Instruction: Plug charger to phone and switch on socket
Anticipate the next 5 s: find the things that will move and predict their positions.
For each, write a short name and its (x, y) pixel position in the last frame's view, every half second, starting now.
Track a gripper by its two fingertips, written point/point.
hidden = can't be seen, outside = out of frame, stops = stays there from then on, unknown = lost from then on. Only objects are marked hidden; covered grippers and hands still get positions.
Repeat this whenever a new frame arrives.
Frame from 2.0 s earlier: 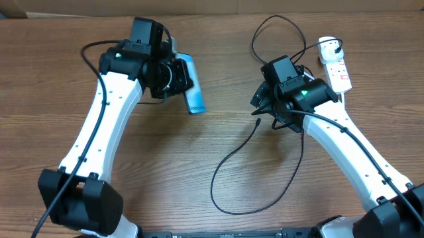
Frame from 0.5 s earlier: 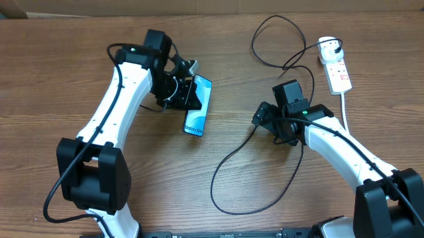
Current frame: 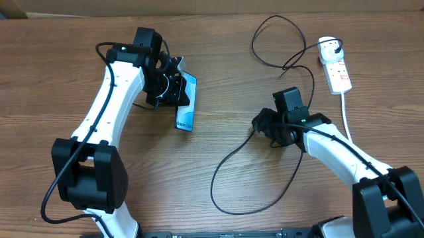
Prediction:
blue-screen Galaxy smartphone: (186, 101) (185, 101) (187, 101) (187, 102) (191, 100) (195, 99) (192, 83) (191, 78) (190, 80) (183, 77) (163, 86)
black charger cable: (277, 114) (277, 114) (277, 114) (277, 114) (276, 115) (276, 116) (273, 120) (271, 121) (268, 119) stops
robot's left gripper: (187, 103)/(187, 103) (186, 103)/(187, 103) (188, 103)/(188, 103) (188, 103)/(188, 103) (188, 104)/(188, 104) (196, 100)/(196, 100) (189, 80)/(189, 80) (192, 77)/(192, 77) (192, 81)/(192, 80) (192, 78)/(192, 78) (156, 85)/(156, 85)
robot's right gripper: (255, 123)/(271, 132) (254, 127)/(262, 133) (255, 128)/(258, 130) (256, 129)/(257, 130) (256, 130)/(256, 130) (247, 129)/(247, 129) (227, 136)/(227, 136) (215, 153)/(215, 153) (206, 147)/(206, 147) (200, 142)/(200, 142) (208, 135)/(208, 135)

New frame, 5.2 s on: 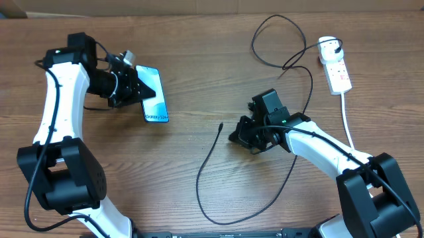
blue-screen Galaxy smartphone: (152, 94) (156, 95) (160, 96) (164, 97) (164, 97) (164, 97) (169, 93) (181, 77) (176, 68) (171, 68) (167, 69)
black charger cable: (268, 118) (268, 118) (268, 118) (268, 118) (268, 118) (268, 118) (268, 119) (271, 119) (272, 115) (275, 115) (278, 116)
robot's left gripper: (154, 95)/(154, 95) (165, 98)/(165, 98) (165, 99)/(165, 99) (165, 99)/(165, 99) (165, 99)/(165, 99) (165, 99)/(165, 99) (171, 96)/(171, 96) (181, 77)/(181, 77) (177, 65)/(177, 65) (172, 60)/(172, 59) (165, 70)/(165, 70)
robot's right gripper: (232, 139)/(232, 139) (233, 124)/(245, 131) (219, 125)/(228, 131) (218, 127)/(224, 131) (217, 128)/(221, 131) (219, 128)/(220, 129) (213, 124)/(213, 124) (204, 126)/(204, 126) (202, 113)/(202, 113) (204, 118)/(204, 118) (242, 126)/(242, 126)

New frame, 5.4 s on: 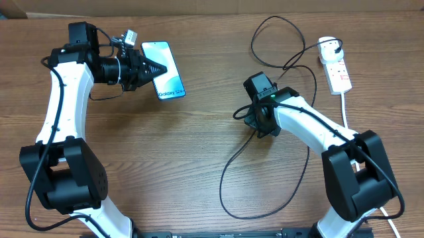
blue-screen Galaxy smartphone: (163, 70) (163, 71) (163, 71) (164, 71) (165, 70) (168, 63) (179, 63) (186, 66) (186, 66) (186, 64) (186, 62)
black charger cable: (281, 116) (281, 116) (281, 116) (280, 118) (280, 119) (276, 121) (275, 119) (272, 115) (269, 110) stops
robot's left gripper: (165, 70)/(165, 70) (165, 71)/(165, 71) (165, 71)/(165, 71) (165, 71)/(165, 71) (165, 71)/(165, 71) (170, 62)/(170, 62) (184, 64)/(184, 64) (187, 65)/(187, 65) (188, 65)/(188, 65) (187, 64)/(187, 63) (187, 61)/(187, 61)
robot's right gripper: (260, 125)/(260, 125) (256, 127)/(260, 129) (258, 127)/(259, 128) (257, 126)/(263, 129) (257, 130)/(257, 130) (220, 131)/(220, 131) (211, 134)/(211, 134) (206, 120)/(206, 120) (198, 114)/(198, 114) (196, 110)/(196, 110) (195, 108)/(195, 108)

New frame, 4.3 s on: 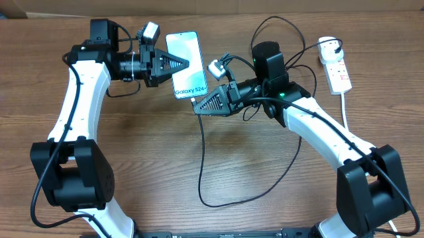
robot's right gripper: (196, 111)/(196, 111) (195, 108)/(195, 108) (195, 107)/(195, 107) (194, 105)/(194, 105) (194, 104)/(194, 104) (196, 102)/(196, 102) (195, 101)/(195, 101) stops

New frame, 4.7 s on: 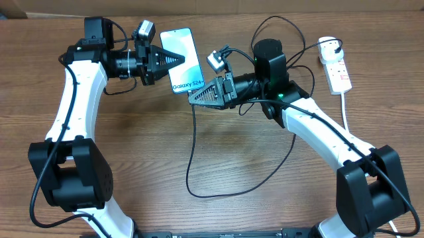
blue-screen Galaxy smartphone: (182, 60) (182, 60) (182, 61) (182, 63) (172, 68) (188, 84) (202, 94) (205, 88) (211, 97) stops
black charger cable: (262, 106) (262, 106) (262, 106) (262, 107) (262, 108) (264, 114) (265, 118) stops
robot's left gripper: (184, 61)/(184, 61) (184, 61)/(184, 61) (184, 61)/(184, 61) (183, 62)/(184, 62) (173, 69)/(173, 69) (189, 86)/(189, 86) (204, 95)/(204, 95) (206, 88)/(206, 88) (212, 99)/(212, 99) stops
robot's right gripper: (192, 99)/(192, 99) (192, 99)/(192, 99) (192, 97)/(192, 97) (193, 89)/(197, 95) (205, 105)/(221, 117) (222, 121)/(246, 130) stops

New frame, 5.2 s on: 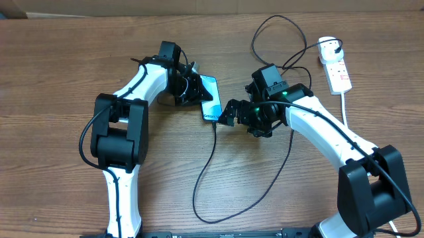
robot's left gripper: (208, 100)/(210, 99) (207, 100)/(209, 99) (204, 101)/(208, 99) (200, 99)/(207, 96) (196, 99)/(204, 95) (186, 102)/(194, 99) (115, 86)/(145, 69) (111, 92)/(142, 75) stops
robot's right gripper: (222, 122)/(247, 130) (222, 121)/(248, 130) (222, 122)/(248, 130) (222, 122)/(248, 130) (222, 123)/(248, 131) (224, 123)/(250, 131) (311, 46)/(343, 64) (368, 35)/(396, 57) (350, 57)/(376, 73) (346, 63)/(371, 78) (347, 60)/(372, 76)

